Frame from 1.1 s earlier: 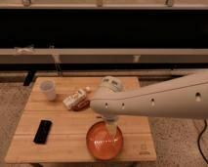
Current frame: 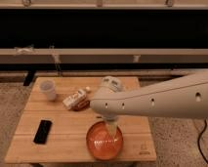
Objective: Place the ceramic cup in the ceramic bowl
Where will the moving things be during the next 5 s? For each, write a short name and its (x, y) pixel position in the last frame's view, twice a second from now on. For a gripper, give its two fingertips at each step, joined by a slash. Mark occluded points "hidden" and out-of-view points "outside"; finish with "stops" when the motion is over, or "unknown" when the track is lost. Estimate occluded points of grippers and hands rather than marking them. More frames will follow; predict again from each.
robot's right gripper: (112, 133)/(110, 108) (112, 133)/(109, 108) (112, 133)/(110, 108) (112, 133)/(109, 108) (110, 129)/(106, 104) (91, 118)/(85, 96) (74, 107)/(64, 88) (59, 99)/(47, 83) (56, 100)/(43, 86) (58, 100)/(47, 89) (55, 97)/(52, 94)

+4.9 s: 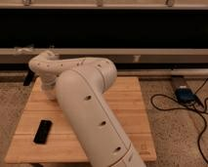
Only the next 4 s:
translucent white cup: (49, 90) (53, 90) (62, 89) (73, 92) (85, 102) (98, 113) (106, 122) (108, 129) (109, 133)
robot's right gripper: (55, 98)/(50, 93) (55, 94)/(54, 93) (62, 92)/(61, 91) (78, 95)/(78, 94) (96, 100)/(95, 99) (105, 115)/(104, 113) (109, 134)/(107, 129) (115, 145)/(108, 126) (116, 145)/(108, 119)

